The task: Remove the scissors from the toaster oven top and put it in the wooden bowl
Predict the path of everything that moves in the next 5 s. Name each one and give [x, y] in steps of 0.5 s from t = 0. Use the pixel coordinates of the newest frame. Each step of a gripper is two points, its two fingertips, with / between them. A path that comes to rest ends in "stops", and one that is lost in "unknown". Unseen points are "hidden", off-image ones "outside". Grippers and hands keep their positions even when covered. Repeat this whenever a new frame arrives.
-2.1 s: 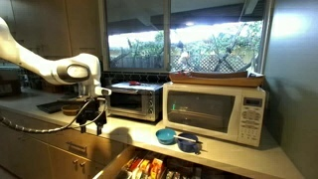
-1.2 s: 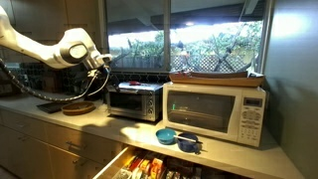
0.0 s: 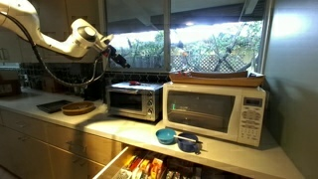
gripper: [130, 67]/[126, 67] [131, 68]/[129, 69] [128, 71]/[127, 70] [133, 70]/[132, 69] [136, 76]/[137, 73] [135, 82]/[138, 78] [133, 82]/[136, 78] [138, 78]/[137, 75] [139, 78]/[138, 76] [138, 80]/[136, 80] [136, 83]/[133, 83]

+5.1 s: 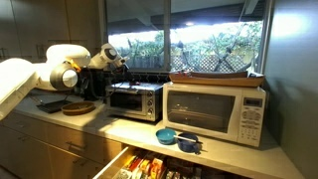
red-handled scissors: [136, 83] [137, 84] [138, 84] [135, 76] [117, 69] [98, 69] [81, 74] [76, 86] [74, 91] [76, 98] [80, 100]
gripper: [136, 83]/[133, 83] [136, 84]/[135, 84] [136, 84]/[136, 84] [133, 75]/[133, 75] [115, 66]/[115, 66] [88, 65]/[88, 65] [77, 70]/[77, 70] [71, 82]/[71, 82] [73, 87]/[73, 87] [74, 96]/[74, 96] [78, 99]/[78, 99]

